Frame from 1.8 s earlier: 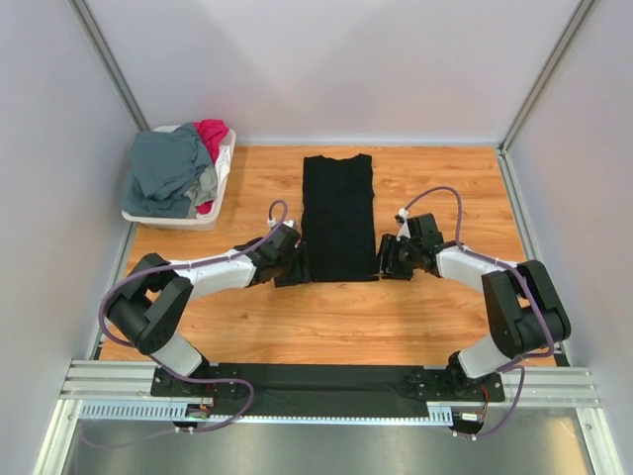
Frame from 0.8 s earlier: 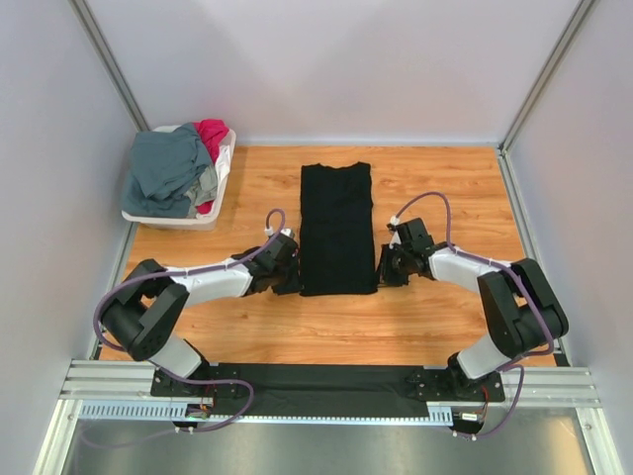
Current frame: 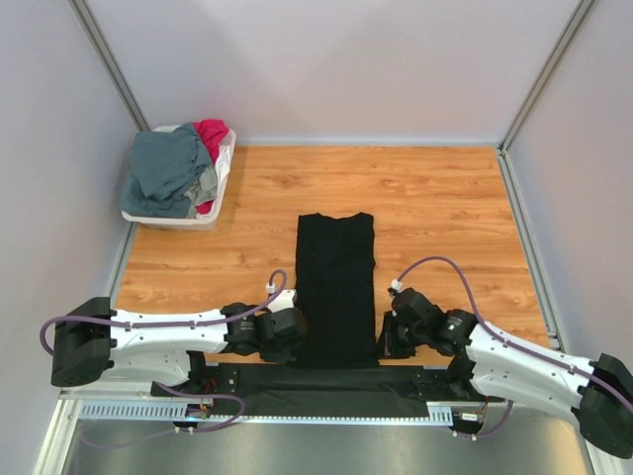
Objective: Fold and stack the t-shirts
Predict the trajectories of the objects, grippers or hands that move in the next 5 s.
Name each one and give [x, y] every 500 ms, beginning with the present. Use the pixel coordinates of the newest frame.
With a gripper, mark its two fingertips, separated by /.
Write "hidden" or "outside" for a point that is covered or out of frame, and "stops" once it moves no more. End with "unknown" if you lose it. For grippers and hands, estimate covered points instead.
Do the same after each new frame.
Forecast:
black t-shirt: [336, 292] [334, 267] [332, 252] [335, 247] [335, 237] [335, 227] [334, 213] [331, 202] [328, 197] stops
robot's left gripper: [291, 357]/[291, 357] [287, 308]/[287, 308] [283, 263]/[283, 263] [291, 245]/[291, 245] [292, 225]/[292, 225] [294, 205]/[294, 205] [294, 189]/[294, 189] [290, 180]/[290, 180] [288, 183]/[288, 183] [267, 183]/[292, 174] [301, 154]/[301, 154]
robot's right gripper: [373, 357]/[373, 357] [372, 315]/[372, 315] [369, 266]/[369, 266] [374, 250]/[374, 250] [373, 229]/[373, 229] [370, 211]/[370, 211] [367, 191]/[367, 191] [362, 175]/[362, 175] [356, 172]/[356, 172] [349, 154]/[361, 159] [344, 151]/[346, 152]

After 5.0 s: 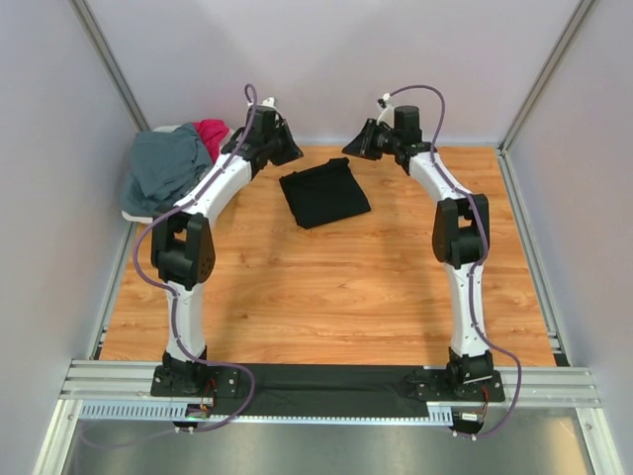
robot's left gripper: [302, 154]/[302, 154] [304, 175]/[304, 175] [296, 165]/[296, 165] [291, 152]/[291, 152] [315, 166]/[315, 166] [310, 212]/[310, 212] [301, 233]/[301, 233] [305, 200]/[305, 200] [305, 217]/[305, 217] [304, 219]/[304, 219] [281, 178]/[311, 175]
robot's right gripper: [344, 151]/[346, 152] [338, 160]/[339, 161] [335, 152]/[341, 155] [338, 142]/[344, 145] [348, 191]/[351, 192] [352, 232]/[353, 232] [354, 240]/[355, 240] [353, 168]/[353, 168] [356, 191]/[356, 191] [360, 195]/[360, 195] [364, 166]/[389, 172]

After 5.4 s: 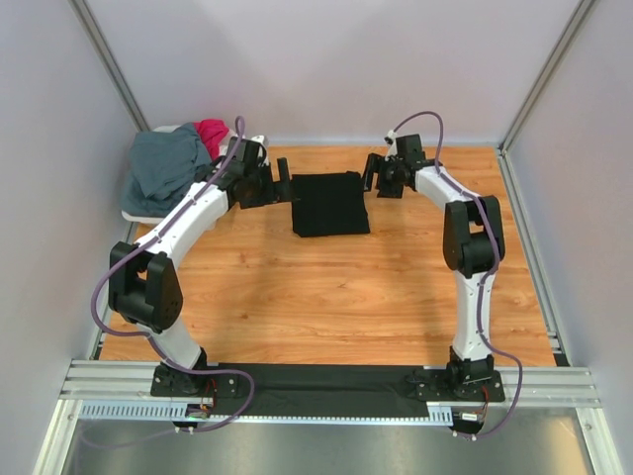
black t-shirt: [329, 205] [329, 205] [333, 204] [379, 197] [428, 189] [466, 183] [476, 181] stops
robot's left gripper: [266, 203]/[295, 198] [263, 209]/[292, 203] [261, 209]/[290, 203] [260, 210]/[289, 204] [258, 207]/[287, 202] [258, 206]/[288, 200] [259, 205]/[288, 199] [260, 204]/[289, 197] [263, 191]/[292, 186] [213, 176]/[246, 168] [196, 234]/[228, 222]
robot's right gripper: [357, 191]/[376, 195] [348, 195]/[360, 196] [364, 200]/[364, 200] [408, 190]/[408, 190] [456, 183]/[456, 183] [500, 182]/[500, 182] [505, 175]/[505, 175] [508, 178]/[522, 176] [495, 114]/[534, 110] [436, 151]/[472, 153] [415, 214]/[445, 220]

